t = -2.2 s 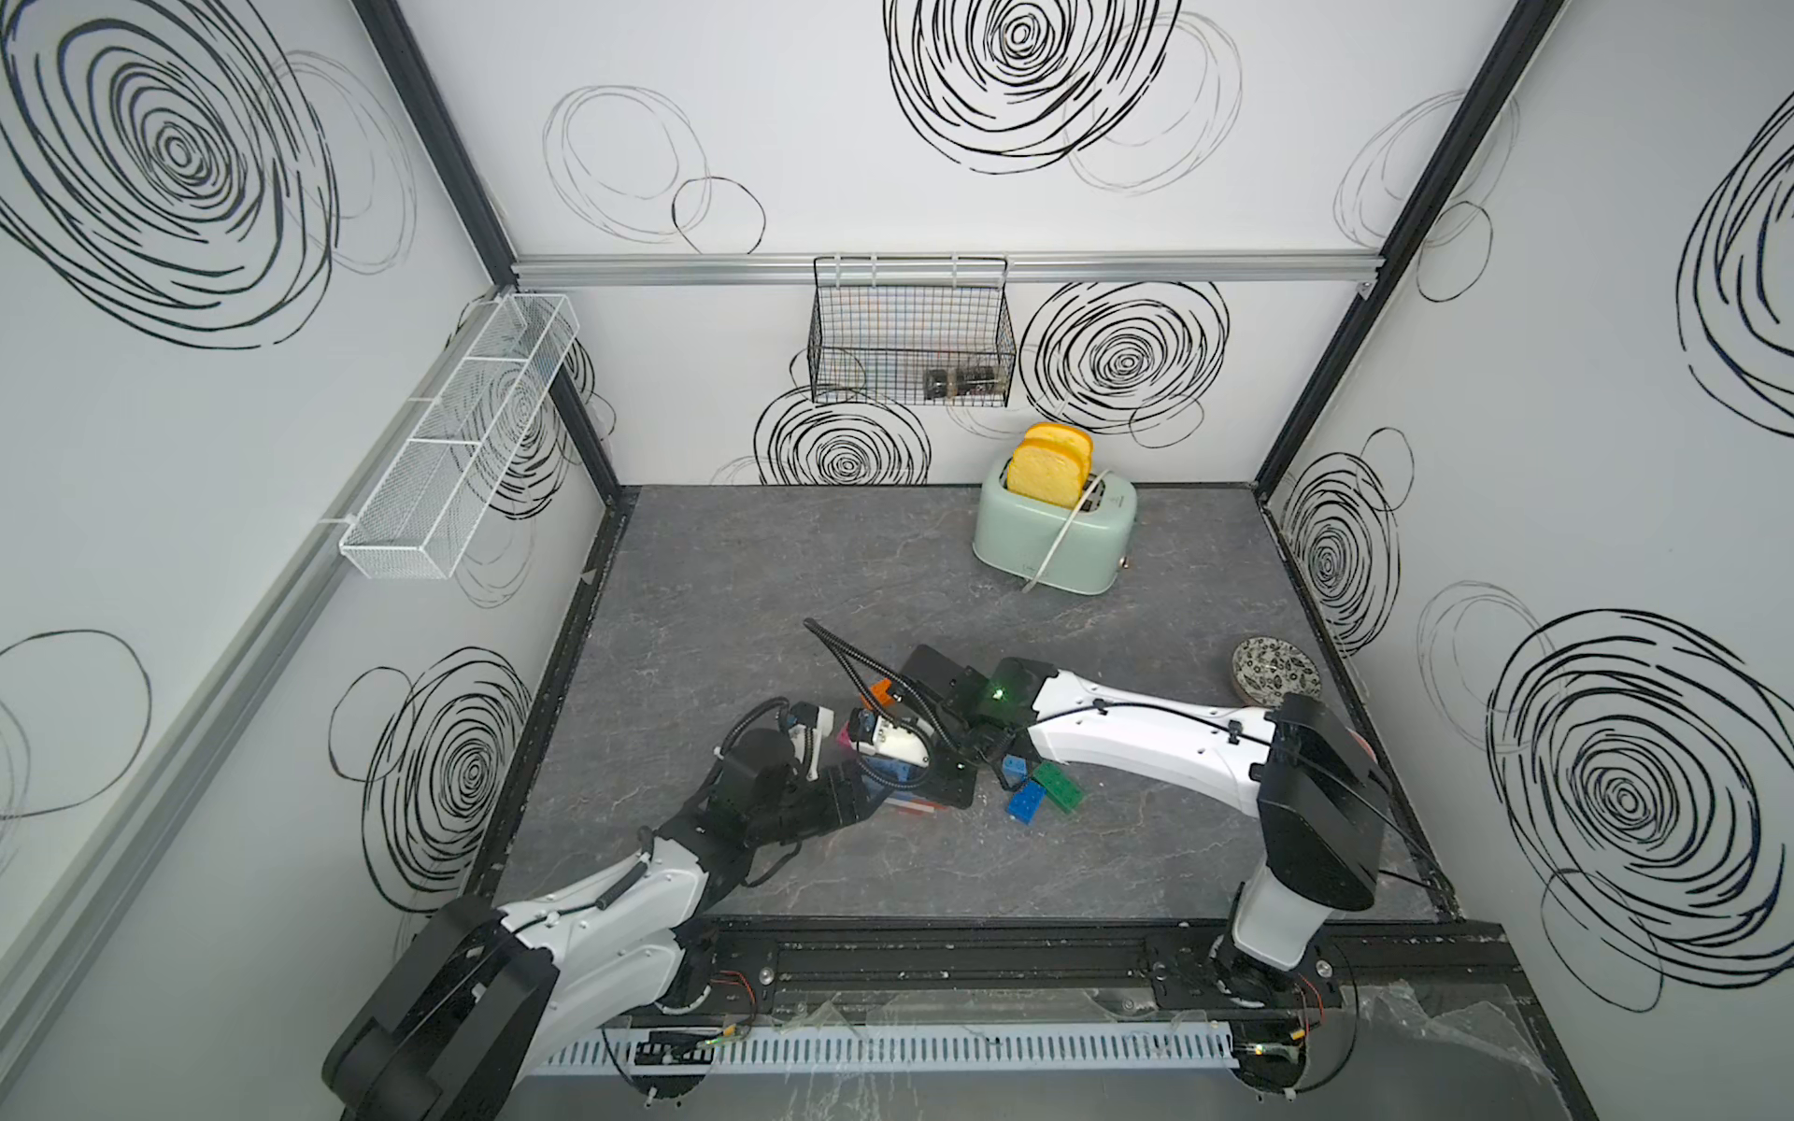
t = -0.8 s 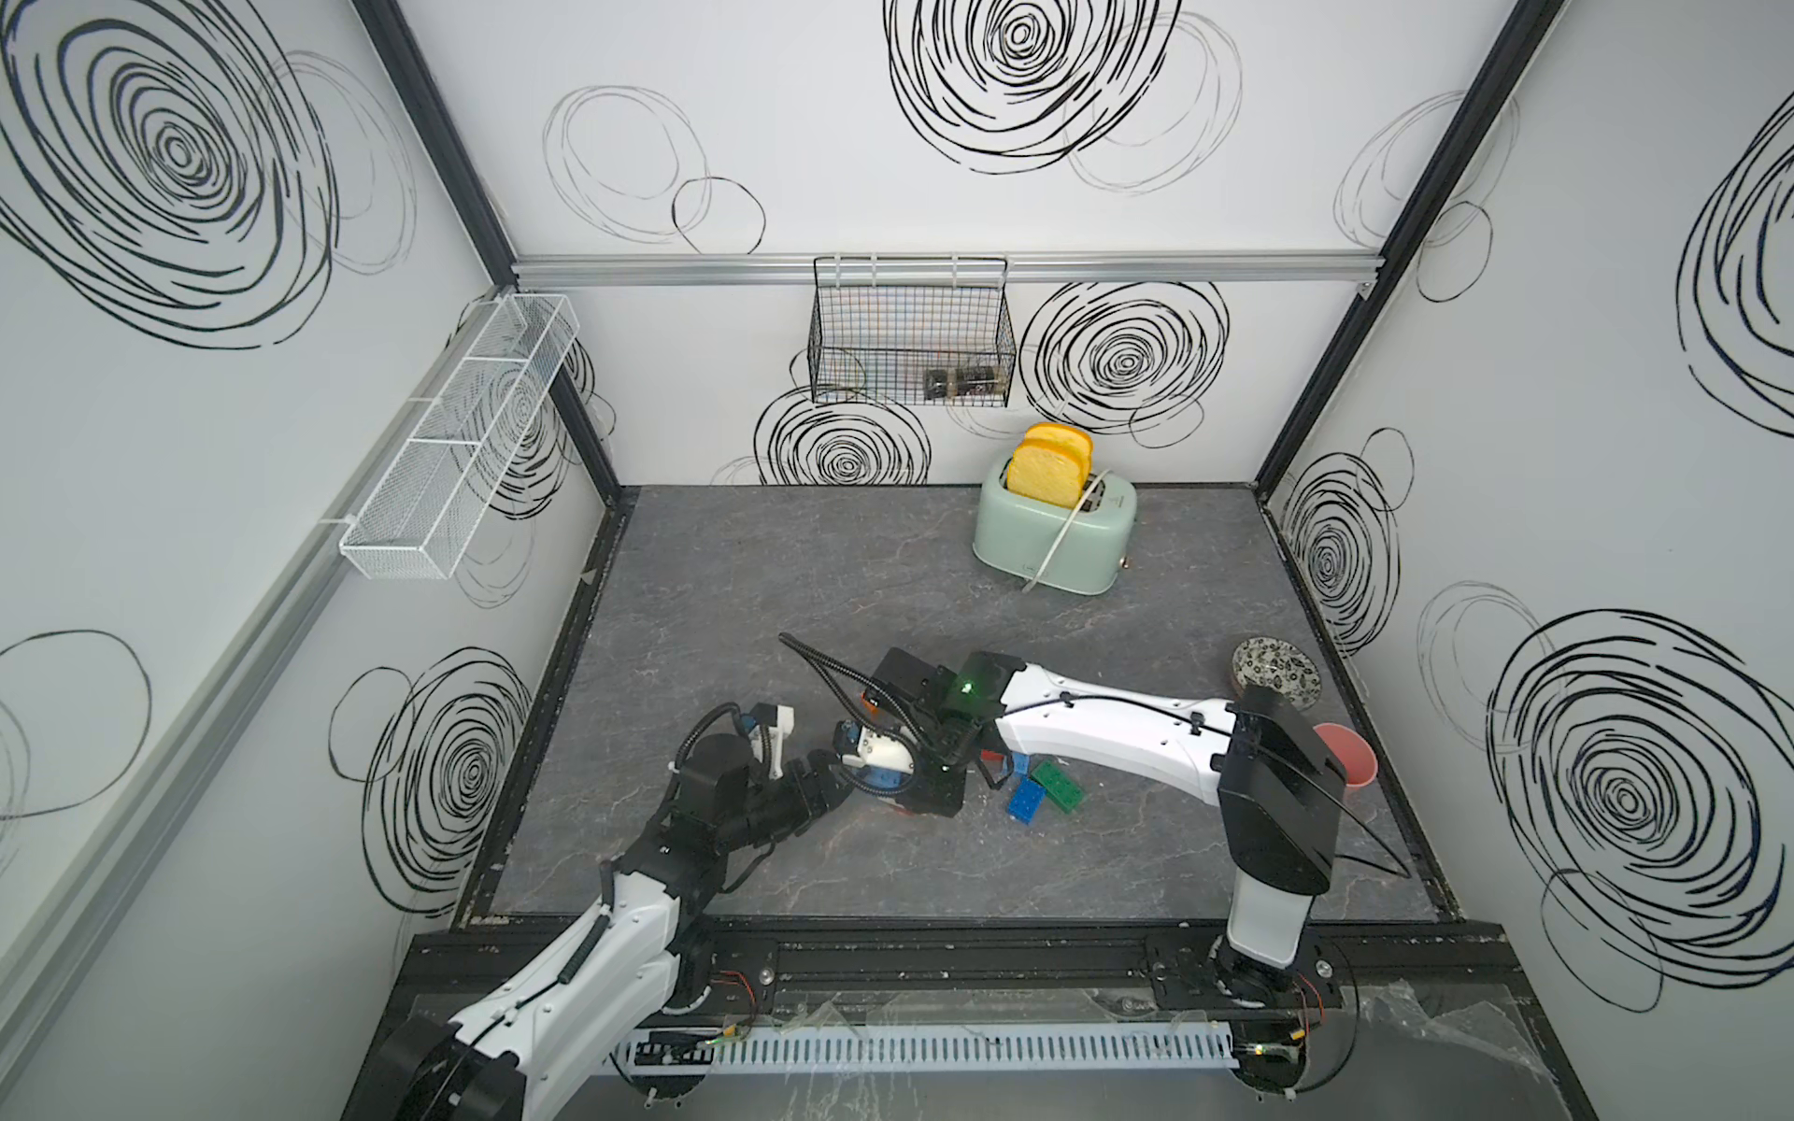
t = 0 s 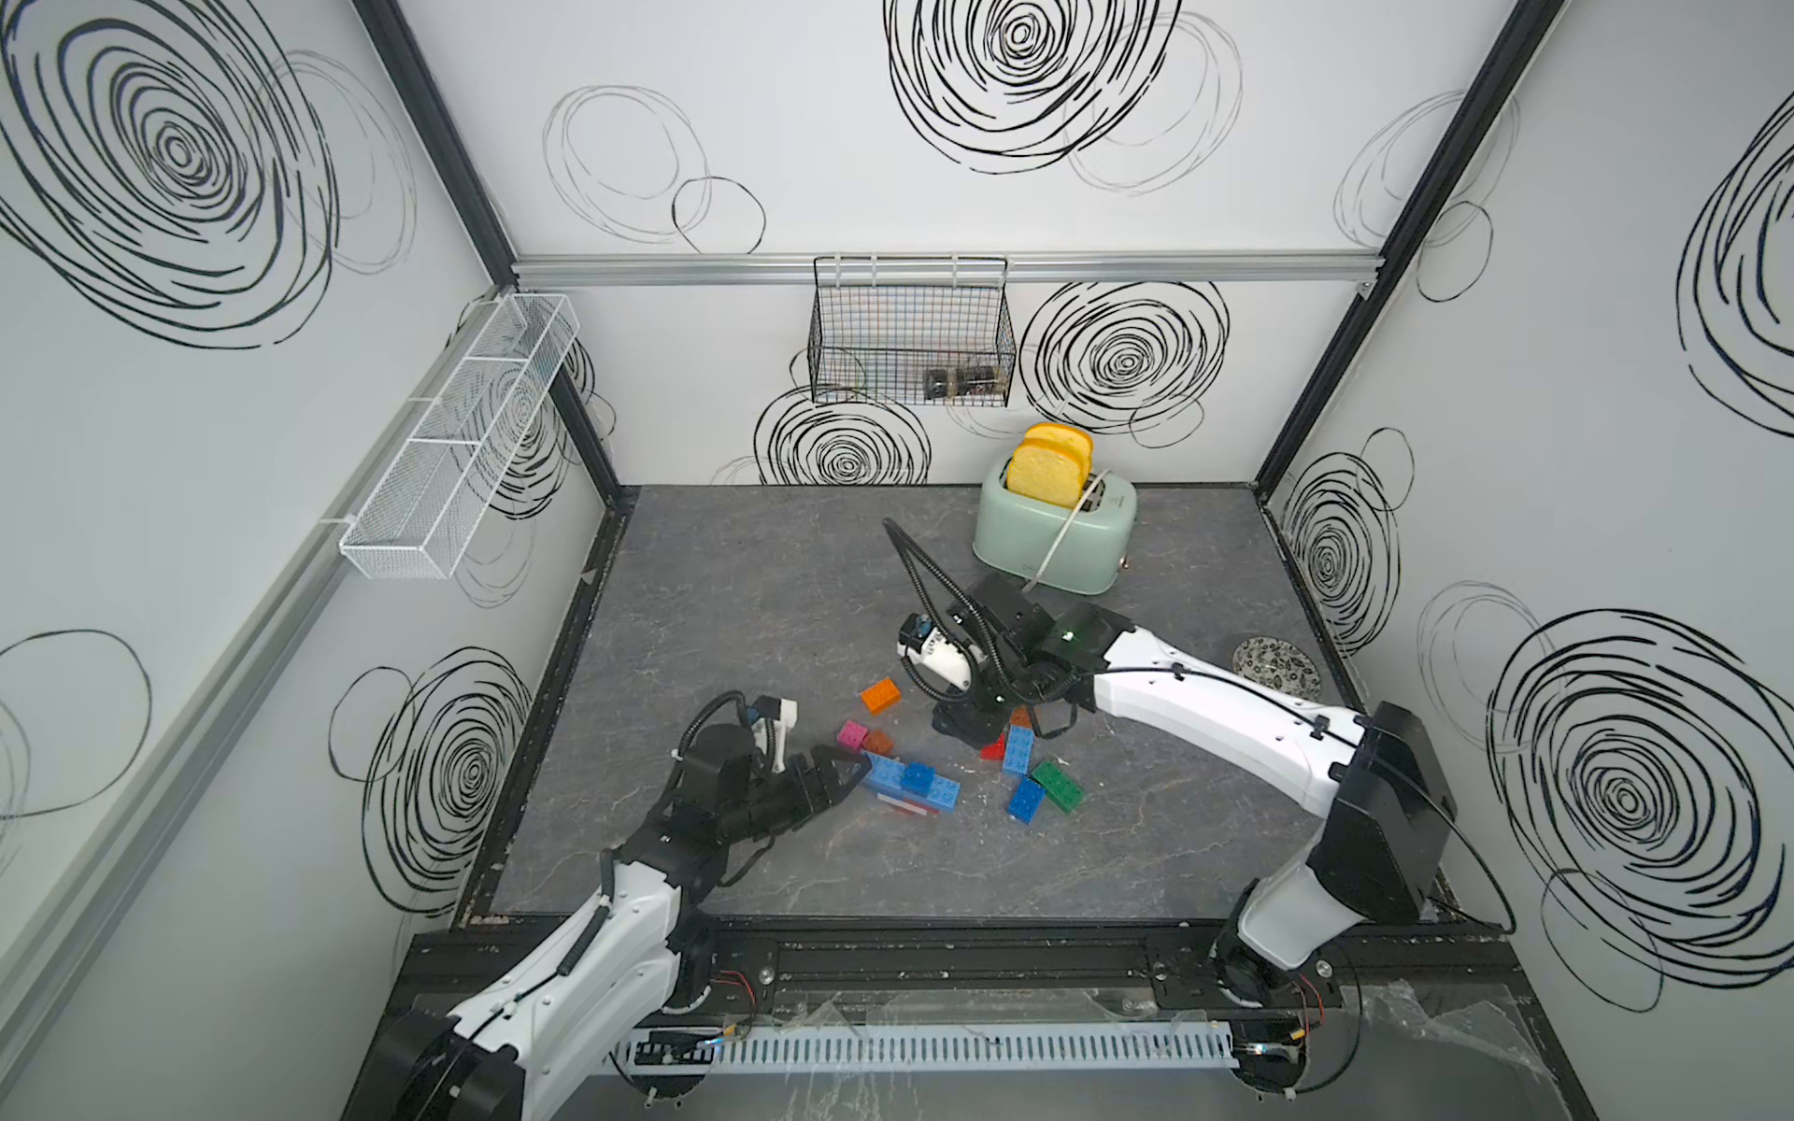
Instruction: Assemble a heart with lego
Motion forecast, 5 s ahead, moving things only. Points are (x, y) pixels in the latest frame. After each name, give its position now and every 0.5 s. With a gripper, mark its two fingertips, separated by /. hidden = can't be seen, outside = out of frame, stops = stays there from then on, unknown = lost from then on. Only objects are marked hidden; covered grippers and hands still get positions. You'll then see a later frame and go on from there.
right gripper: (936, 726)/(956, 706) (990, 748)/(1004, 729) (975, 751)/(992, 734) (969, 759)/(985, 740) (966, 765)/(982, 744) (961, 766)/(978, 744) (955, 752)/(970, 731) (948, 737)/(962, 717) (925, 738)/(939, 718) (888, 764)/(902, 744) (882, 775)/(896, 755)

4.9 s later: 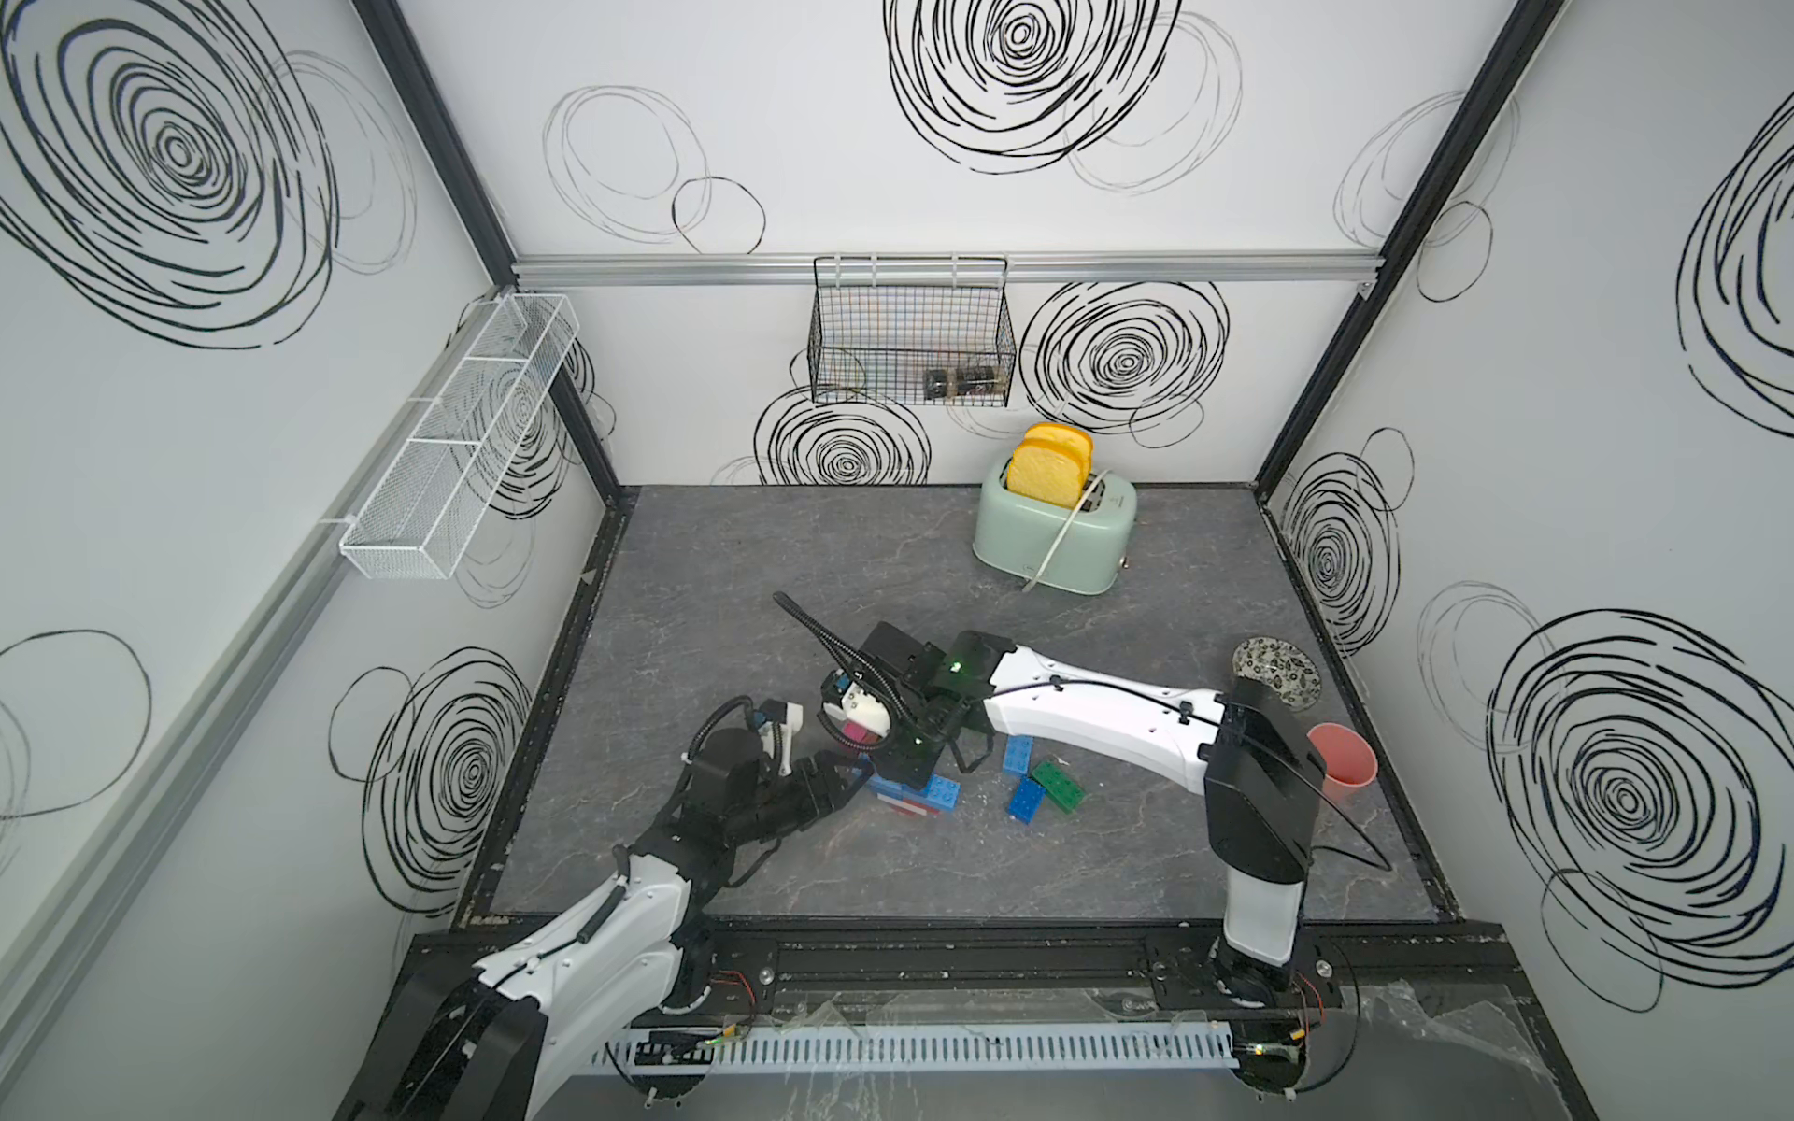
right gripper: (883, 773)/(897, 754) (881, 781)/(895, 760) (884, 785)/(898, 763) (886, 788)/(900, 765) (884, 787)/(898, 764) (886, 786)/(900, 763) (896, 789)/(910, 766) (907, 790)/(919, 768) (924, 791)/(932, 769) (937, 786)/(947, 764) (937, 767)/(951, 747)

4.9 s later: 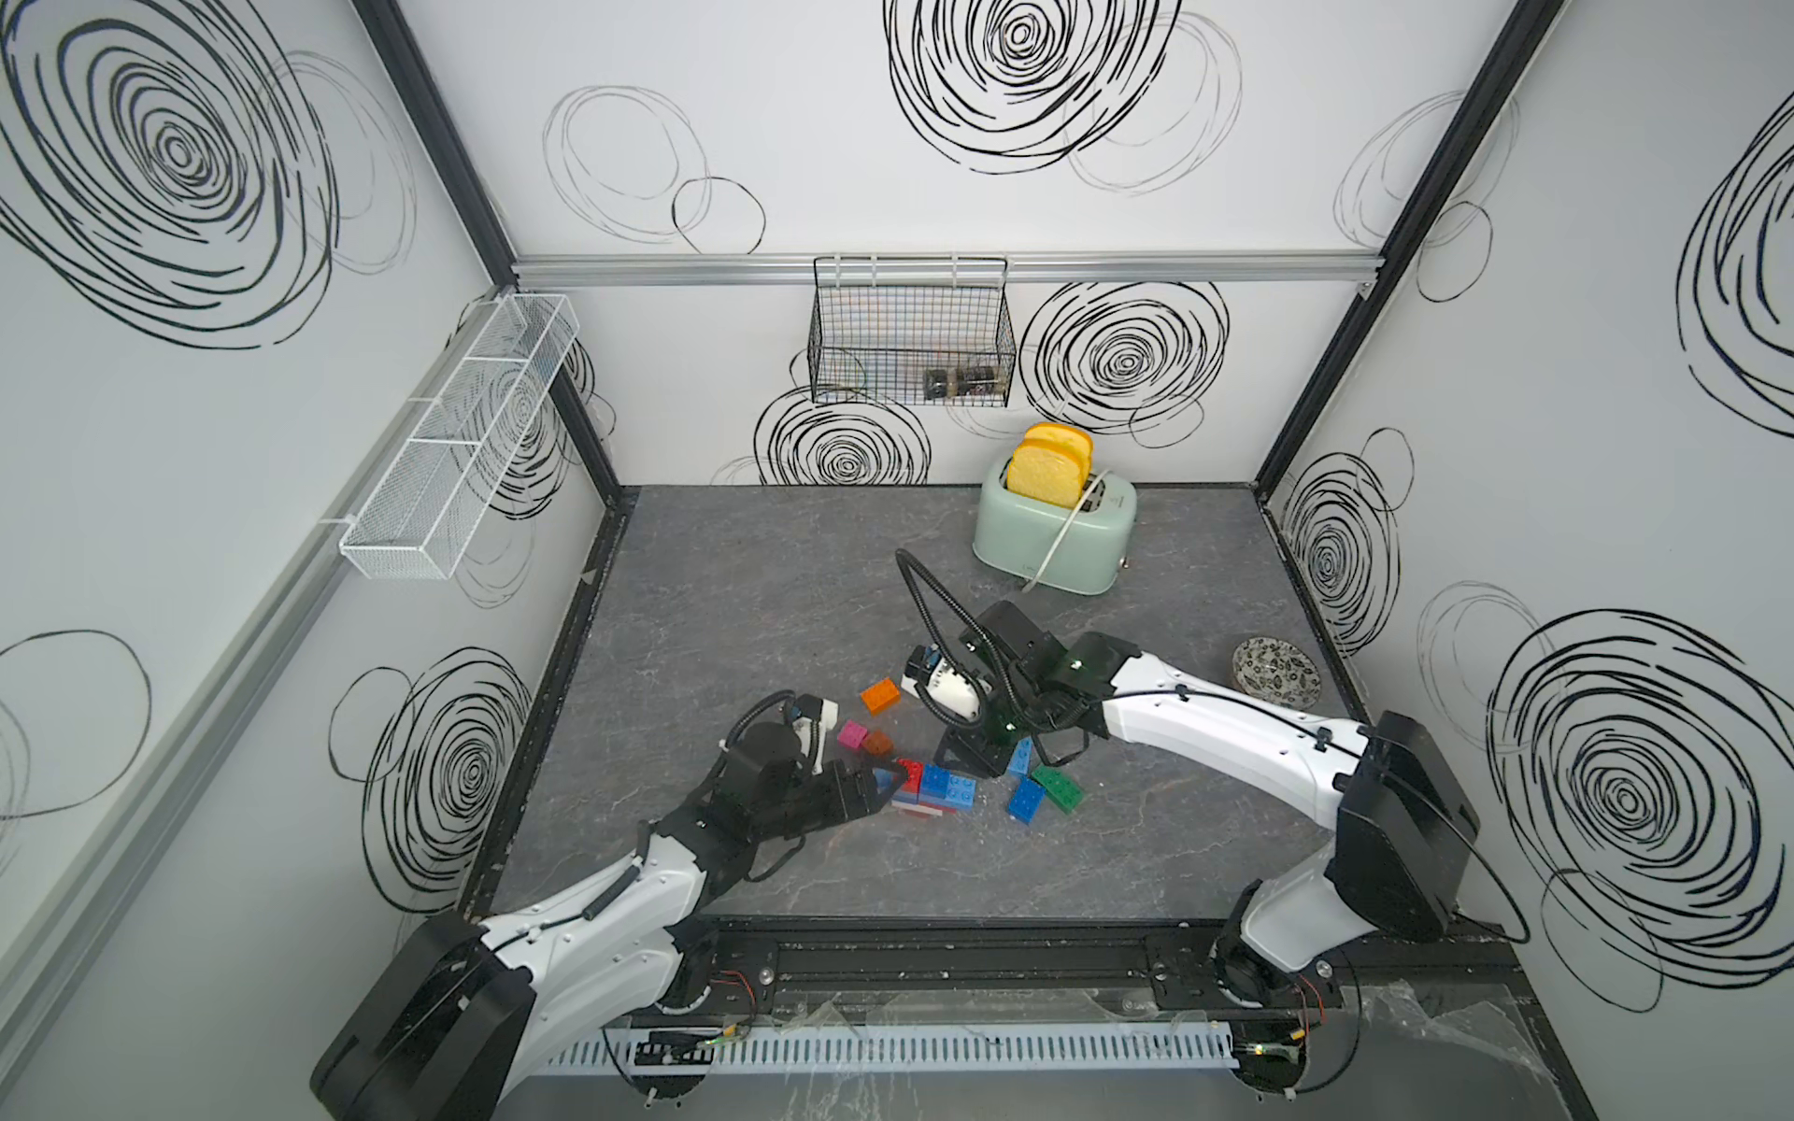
blue, red and white lego assembly: (925, 788) (925, 788) (925, 788) (925, 788) (925, 788) (922, 788) (920, 791) (918, 794) (900, 800) (860, 795) (840, 790)
small red brick: (911, 773) (911, 773) (911, 773) (911, 773) (911, 773) (908, 771) (906, 773) (904, 775) (890, 781) (853, 766) (840, 753)
small dark blue brick: (933, 782) (933, 782) (933, 782) (933, 782) (933, 782) hidden hidden hidden hidden (861, 776) (861, 770)
left gripper: (903, 785)/(891, 762) (903, 785)/(891, 762) (903, 785)/(891, 762) (903, 785)/(891, 762) (903, 782)/(889, 757) (889, 764)/(873, 741) (873, 759)/(856, 736) (856, 755)/(839, 733) (831, 744)/(814, 723) (803, 737)/(789, 714) (792, 731)/(778, 708)
right gripper: (939, 765)/(953, 745) (933, 771)/(947, 751) (928, 771)/(942, 751) (923, 771)/(937, 751) (917, 771)/(931, 751) (922, 781)/(936, 759) (920, 789)/(934, 766) (918, 796)/(932, 773) (904, 802)/(919, 778) (865, 792)/(887, 775) (844, 782)/(869, 768)

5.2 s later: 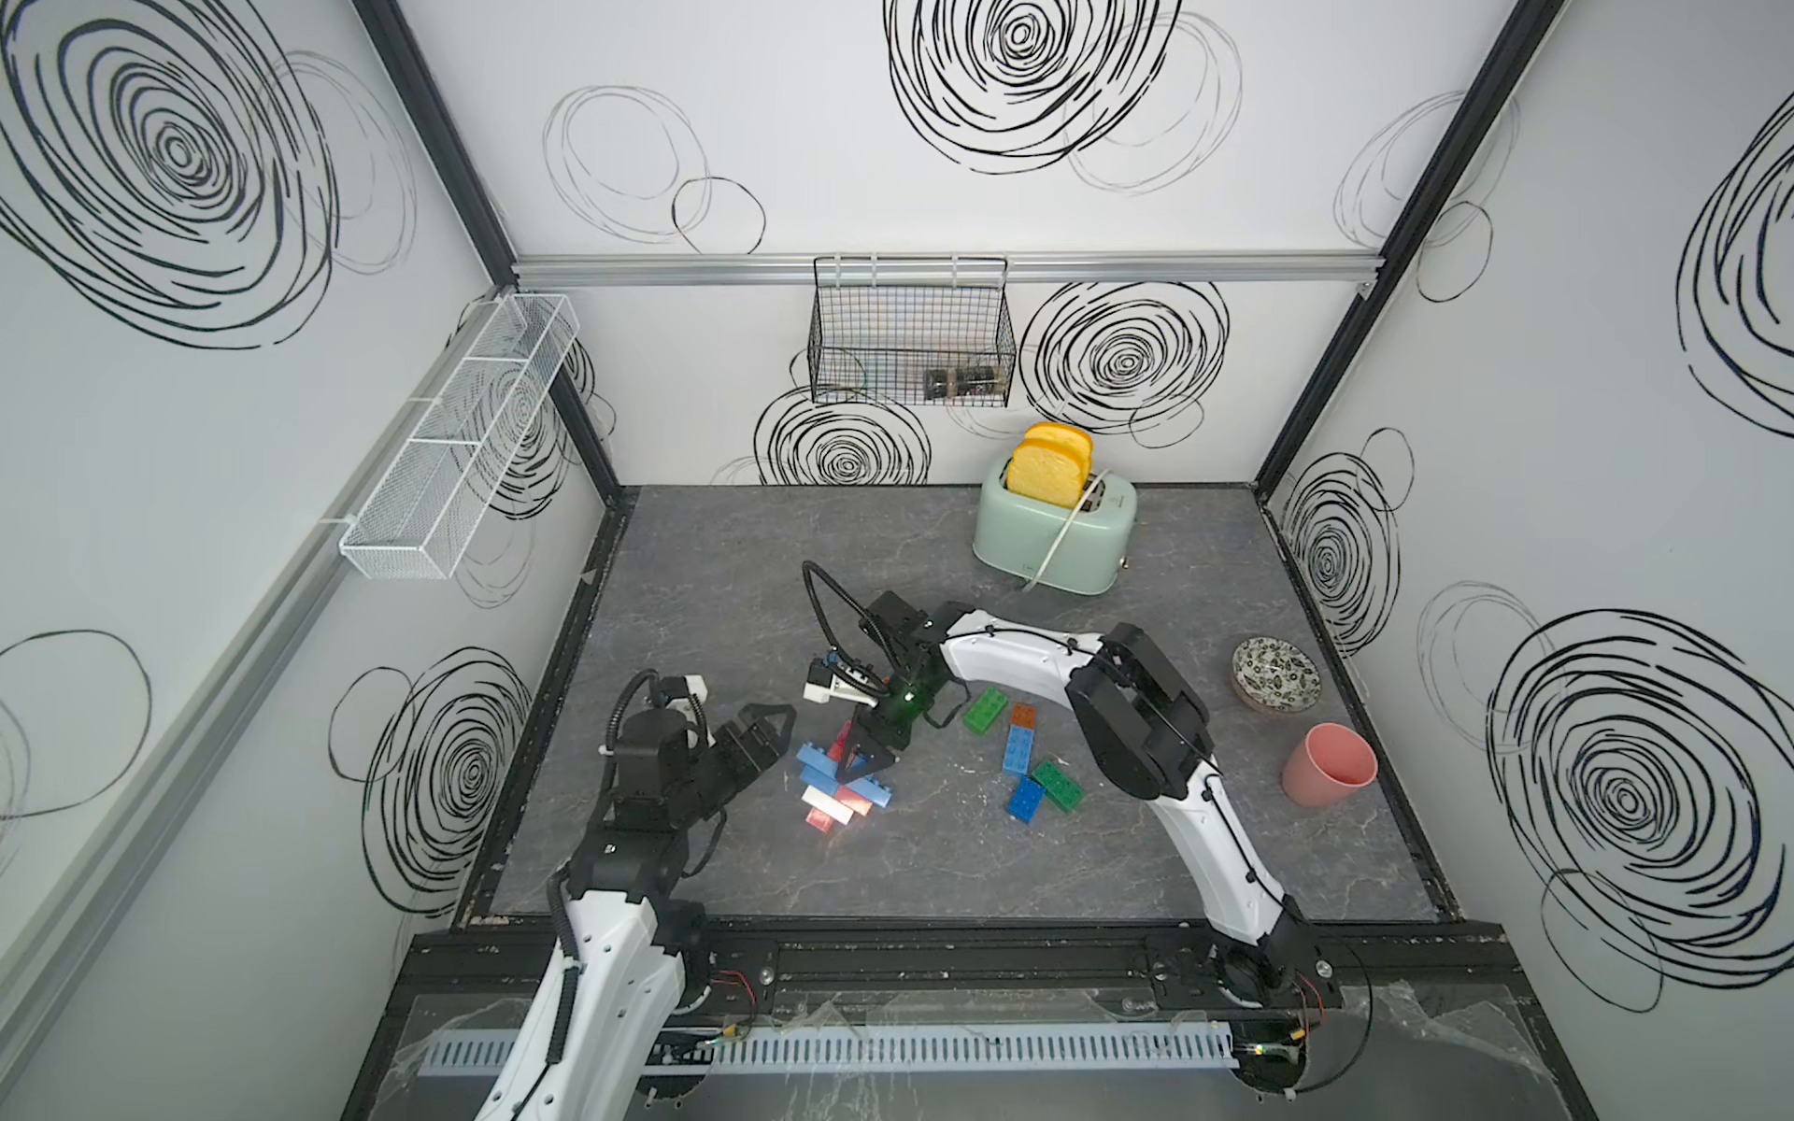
blue, red and white lego assembly: (838, 788) (836, 802) (837, 799) (835, 796) (834, 786) (816, 755) (788, 715) (794, 700) (801, 684) (804, 675) hidden
small red brick: (844, 748) (844, 768) hidden (837, 765) (837, 758) (826, 733) (804, 698) hidden hidden hidden hidden
small dark blue brick: (861, 765) (861, 779) (861, 779) (861, 778) hidden hidden (813, 720) (819, 700) (826, 679) (830, 667) hidden
left gripper: (793, 729)/(779, 706) (817, 748)/(803, 724) (859, 792)/(833, 772) (872, 817)/(826, 806) (870, 798)/(825, 785) (847, 765)/(807, 747) (816, 731)/(779, 706) (826, 719)/(791, 692) (837, 706)/(803, 678) (847, 691)/(815, 665) (848, 675)/(816, 655)
right gripper: (841, 776)/(866, 762) (852, 765)/(879, 758) (887, 758)/(918, 760) (914, 764)/(945, 771) stops

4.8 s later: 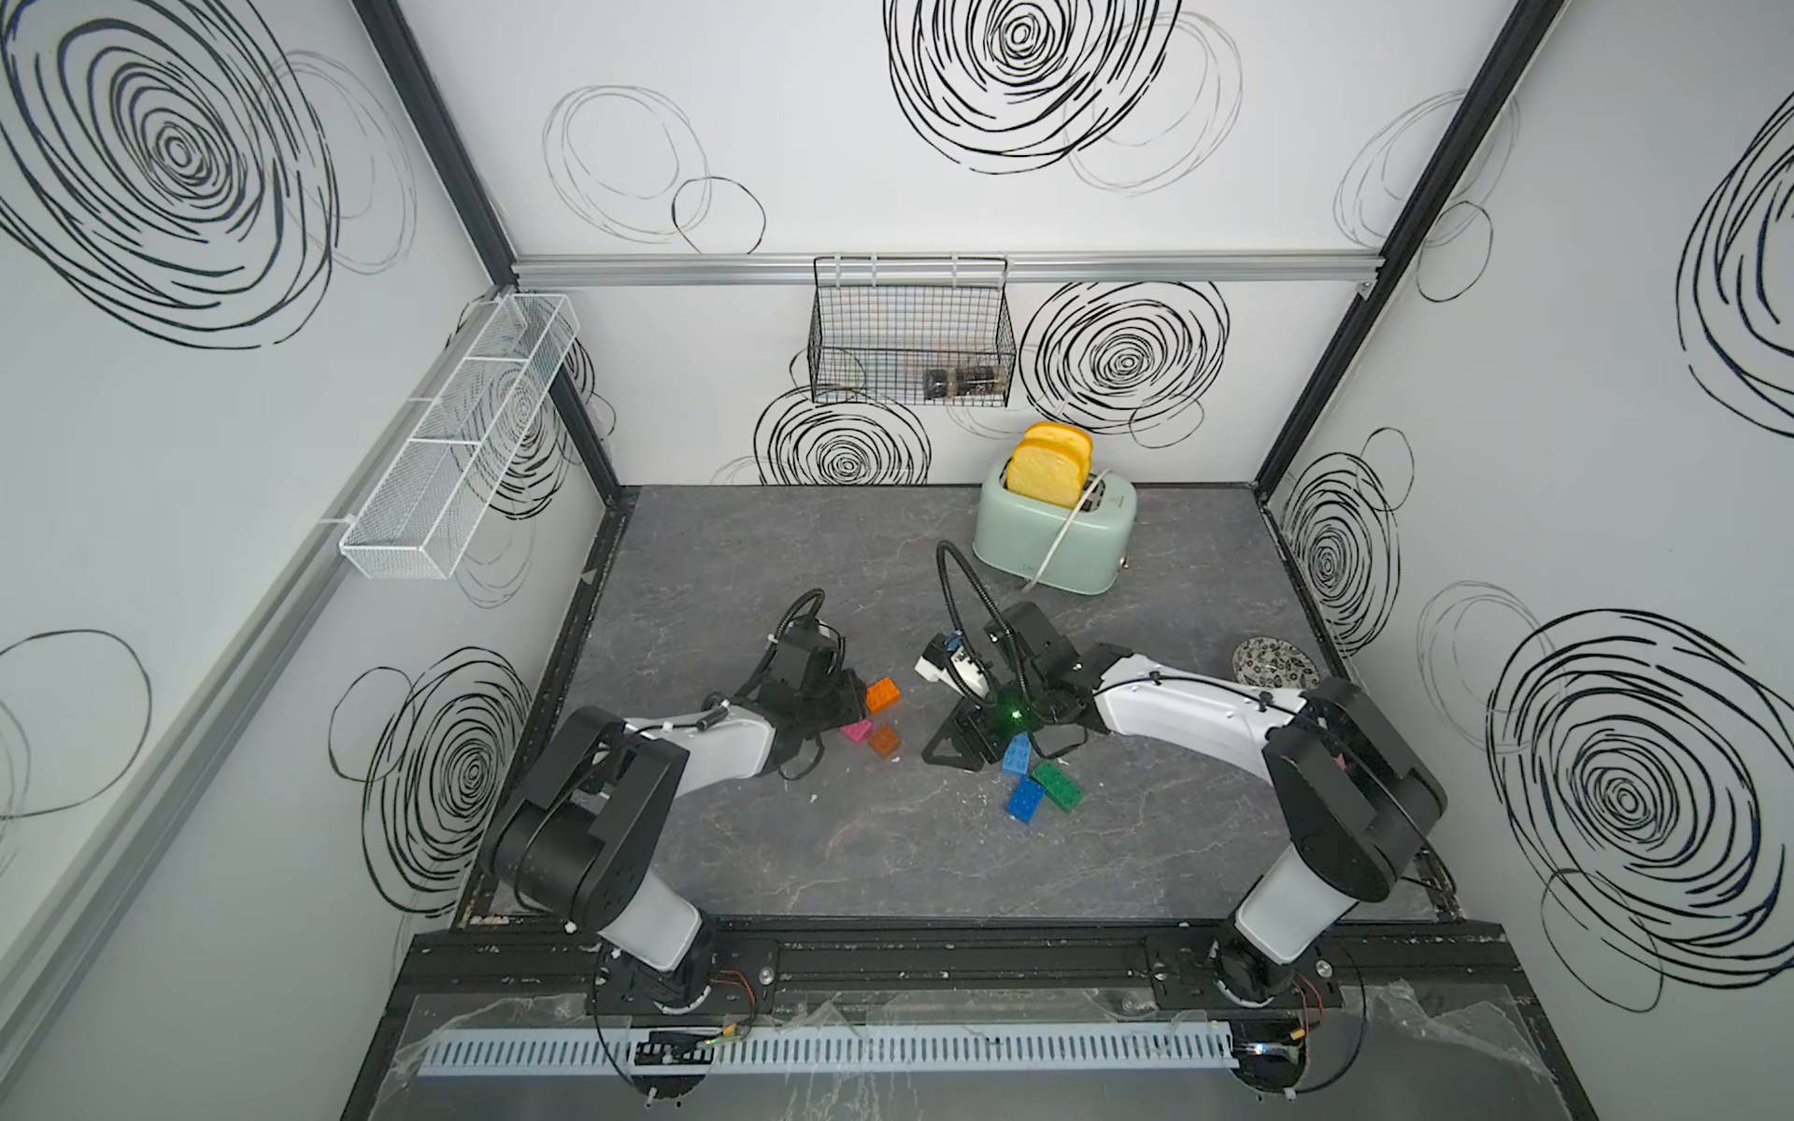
left gripper: (852, 681)/(821, 659) (841, 667)/(807, 650) (861, 696)/(838, 674) (881, 725)/(868, 697) (890, 746)/(881, 715) (882, 755)/(874, 724) (863, 750)/(854, 719) (862, 748)/(854, 717) (866, 745)/(861, 717) (881, 755)/(873, 727) (907, 774)/(901, 745)
right gripper: (922, 754)/(953, 762) (922, 754)/(953, 762) (935, 753)/(964, 767) (948, 752)/(974, 772) (957, 736)/(983, 760) (965, 714)/(992, 741) stops

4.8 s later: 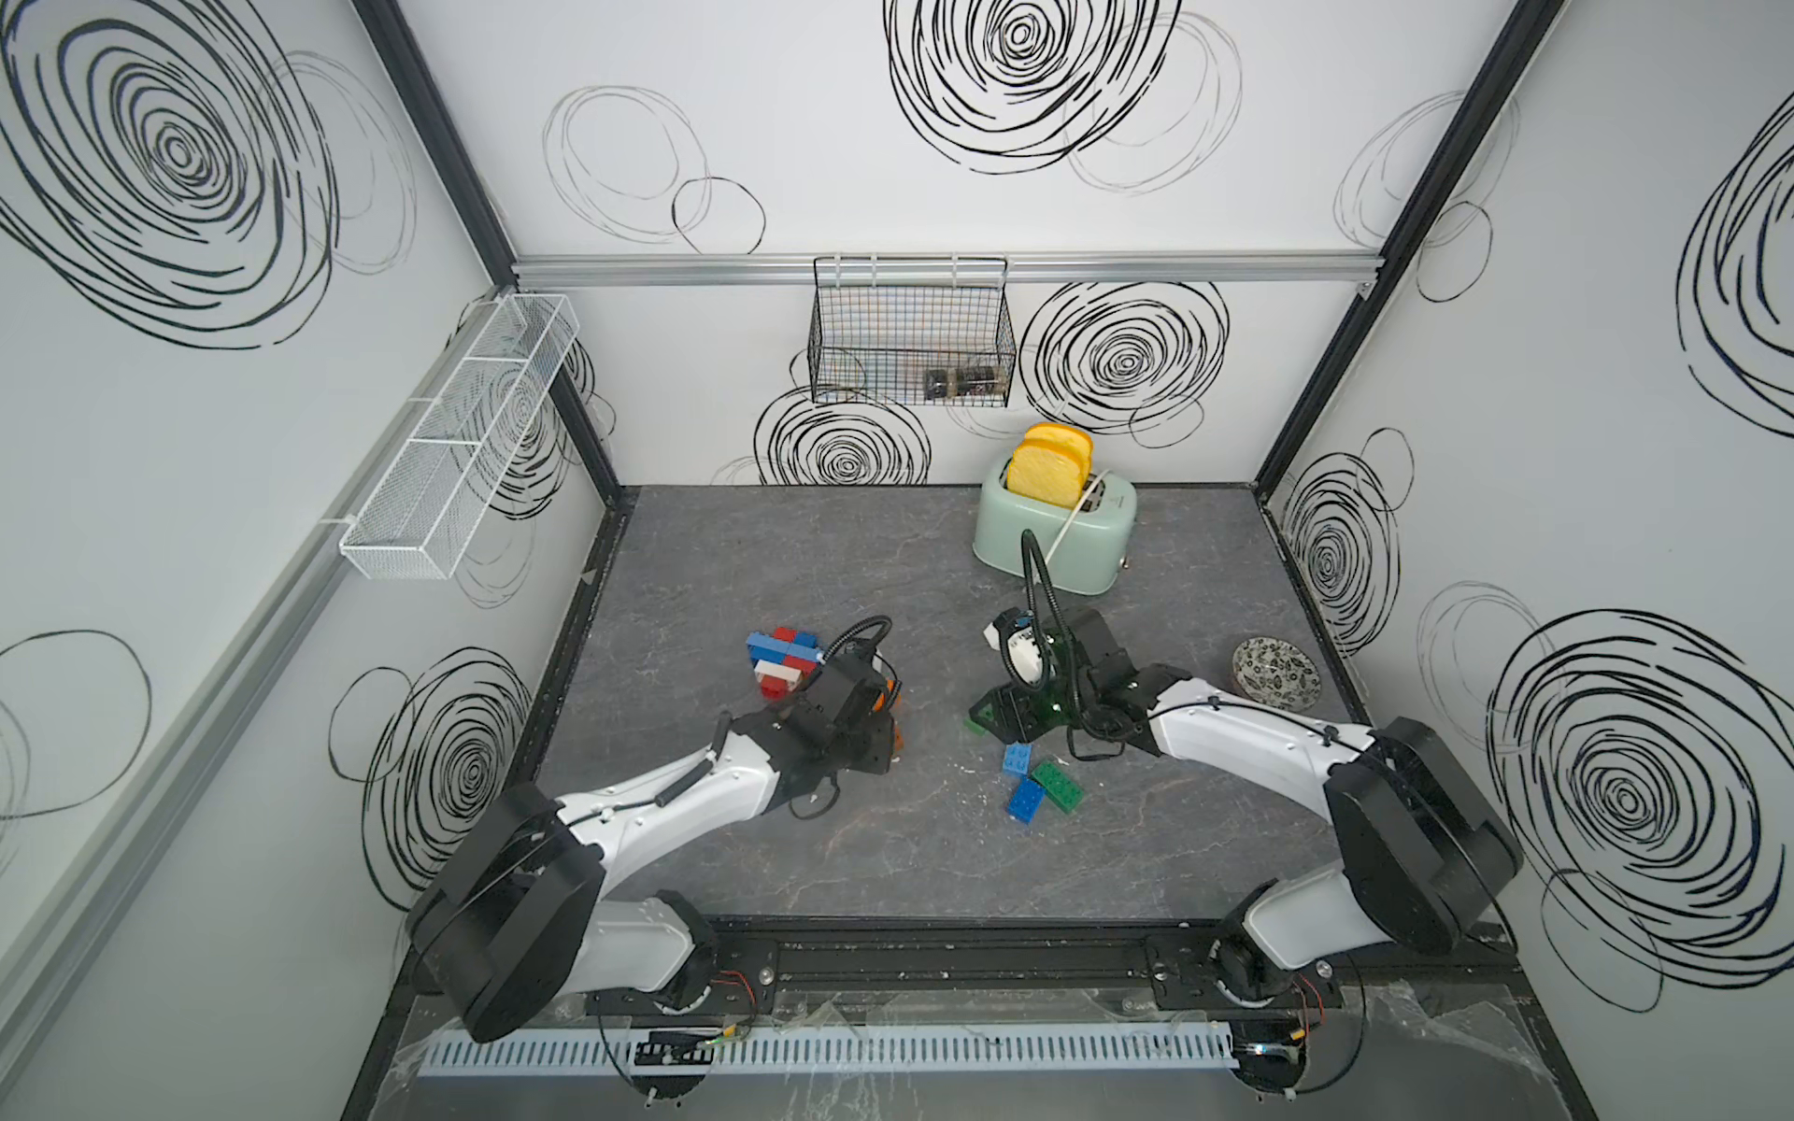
left gripper: (889, 759)/(880, 731) (934, 795)/(932, 766) (968, 822)/(971, 791) (951, 812)/(954, 779) (905, 798)/(908, 765) (888, 797)/(894, 765) (877, 796)/(885, 765) stops
right gripper: (970, 706)/(998, 737) (982, 708)/(1009, 739) (991, 711)/(1016, 741) (980, 724)/(1005, 751) (952, 745)/(977, 768) (946, 716)/(969, 738) (941, 703)/(965, 725) (940, 716)/(966, 738) stops

